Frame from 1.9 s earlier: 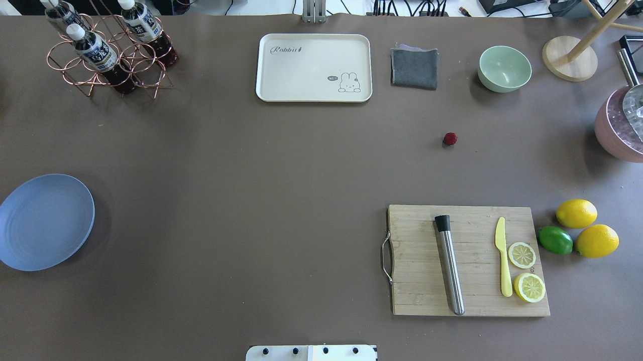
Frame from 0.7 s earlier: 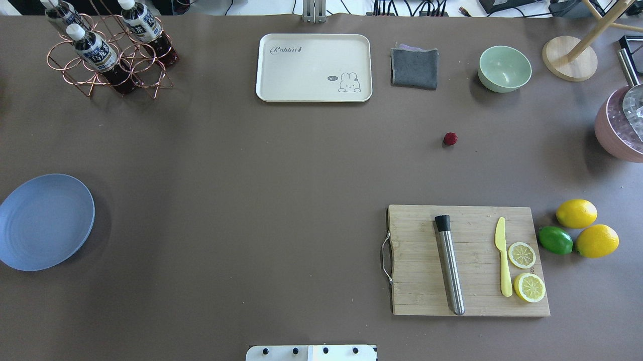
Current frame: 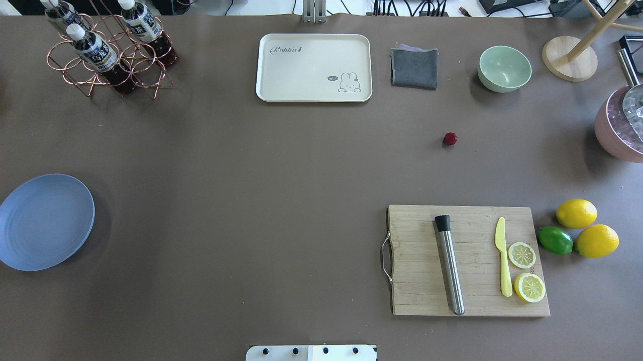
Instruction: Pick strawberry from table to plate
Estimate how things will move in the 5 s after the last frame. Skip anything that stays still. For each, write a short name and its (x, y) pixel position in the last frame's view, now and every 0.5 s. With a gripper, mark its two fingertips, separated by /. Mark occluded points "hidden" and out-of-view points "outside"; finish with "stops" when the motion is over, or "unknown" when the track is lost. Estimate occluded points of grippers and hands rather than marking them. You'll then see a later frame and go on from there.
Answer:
blue plate: (44, 222) (44, 222) (44, 222) (44, 222) (44, 222) (44, 222) (45, 222) (64, 214) (119, 201) (205, 201) (291, 201)
robot's left gripper: outside outside outside outside/(10, 175) outside/(28, 190) (0, 200)/(24, 203) (11, 206)/(23, 208) (19, 207)/(23, 207) (71, 185)/(72, 185) (174, 183)/(176, 182) (259, 204)/(261, 204)
robot's right gripper: outside outside outside outside outside outside outside outside outside outside (631, 131)/outside

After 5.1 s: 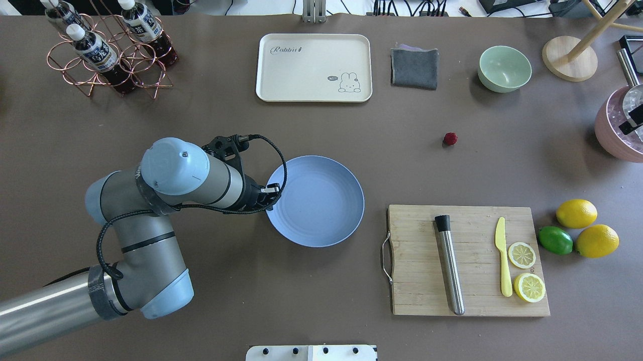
red strawberry: (450, 138) (450, 138) (450, 138) (450, 138) (450, 138) (450, 138) (444, 136) (374, 161) (336, 180) (325, 197) (320, 204)
robot's left gripper: (266, 206)/(268, 205) (269, 201)/(278, 198) (240, 193)/(272, 181) (180, 171)/(217, 163) (130, 157)/(168, 150) (128, 155)/(166, 148) (128, 155)/(167, 148) (124, 155)/(162, 151) (83, 134)/(120, 136) (71, 133)/(109, 135) (71, 133)/(108, 135)
robot's right gripper: (627, 131)/outside (612, 126)/outside (557, 117)/(592, 112) (467, 122)/(500, 118) (434, 135)/(465, 129) (439, 139)/(460, 135) (436, 135)/(447, 133) (371, 148)/(384, 148) (318, 193)/(331, 193) (315, 201)/(328, 202) (313, 200)/(331, 201)

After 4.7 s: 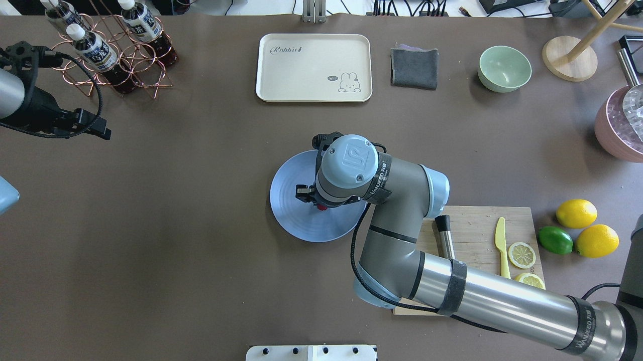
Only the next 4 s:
robot's left gripper: (71, 133)/(108, 135) (71, 132)/(108, 134) (35, 125)/(74, 129) outside/(10, 142) outside outside outside outside outside
robot's right gripper: (316, 202)/(329, 202) (307, 193)/(335, 195) (396, 156)/(434, 159) (590, 135)/(626, 133) outside outside outside outside outside

